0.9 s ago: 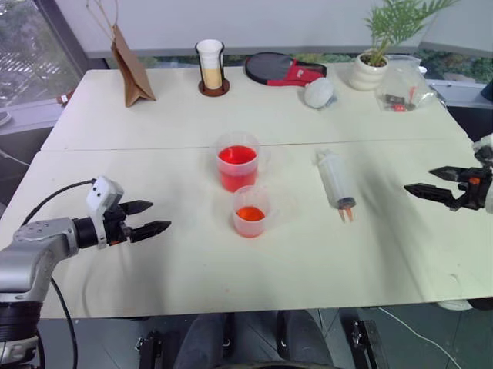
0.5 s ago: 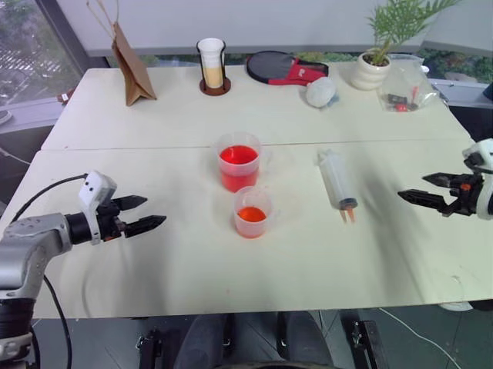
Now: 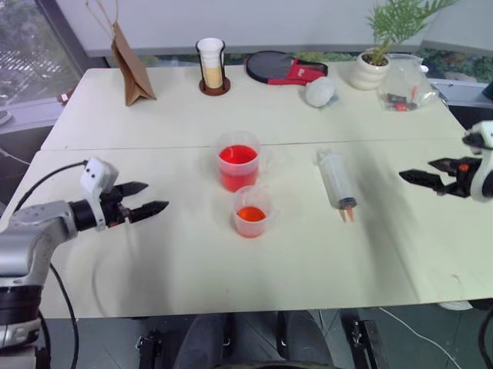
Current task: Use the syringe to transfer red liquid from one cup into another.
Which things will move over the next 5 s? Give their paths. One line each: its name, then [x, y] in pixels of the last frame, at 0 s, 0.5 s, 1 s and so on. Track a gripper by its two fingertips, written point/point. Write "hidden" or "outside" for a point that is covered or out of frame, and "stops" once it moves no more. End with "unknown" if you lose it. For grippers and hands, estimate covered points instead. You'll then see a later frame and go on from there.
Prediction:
clear plastic syringe: [337, 181] [337, 181] [312, 128] [287, 74] [252, 76] [239, 95] [230, 111] [230, 115] [230, 119] [229, 112] [225, 110]
left gripper: [169, 203]/[149, 185] [192, 178]/[182, 146] [188, 159]/[174, 129] [185, 141]/[167, 111] [185, 128]/[166, 99] [203, 111]/[186, 78] [210, 99]/[194, 63] [218, 89]/[209, 66] [226, 79]/[223, 70] [225, 66]/[223, 56] [219, 62]/[216, 39]
right gripper: [399, 174]/[428, 163] [340, 156]/[347, 150] [308, 110]/[321, 102] [276, 64]/[296, 54] [239, 78]/[262, 67] [225, 98]/[247, 86] [217, 115]/[237, 101] [216, 119]/[237, 106] [216, 123]/[236, 110] [216, 117]/[237, 105] [212, 119]/[234, 106]

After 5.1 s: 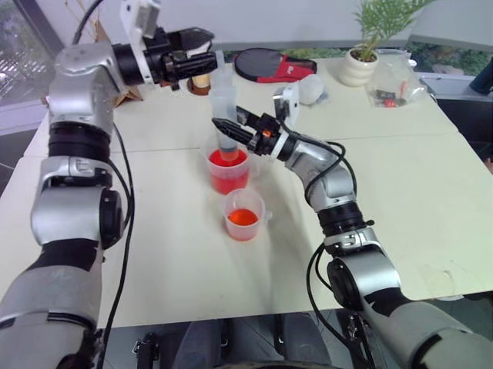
clear plastic syringe: [224, 110] [241, 112] [269, 112] [254, 130] [243, 142] [246, 143] [246, 154] [250, 157] [257, 141] [310, 79] [341, 119]
left gripper: [218, 62]/[214, 35] [200, 95]/[191, 72] [190, 131]/[180, 113] [212, 100]/[206, 77] [234, 77]/[232, 56] [247, 82]/[246, 73] [244, 97]/[243, 89] [246, 111]/[245, 102] [243, 104]/[240, 88] [190, 138]/[182, 115] [201, 164]/[192, 138]
right gripper: [211, 120]/[233, 106] [227, 122]/[249, 108] [254, 121]/[278, 110] [238, 138]/[263, 125] [227, 150]/[252, 137] [230, 151]/[255, 137] [231, 160]/[255, 145] [236, 160]/[258, 144] [242, 145]/[266, 131] [296, 78]/[321, 70] [337, 95]/[361, 90]

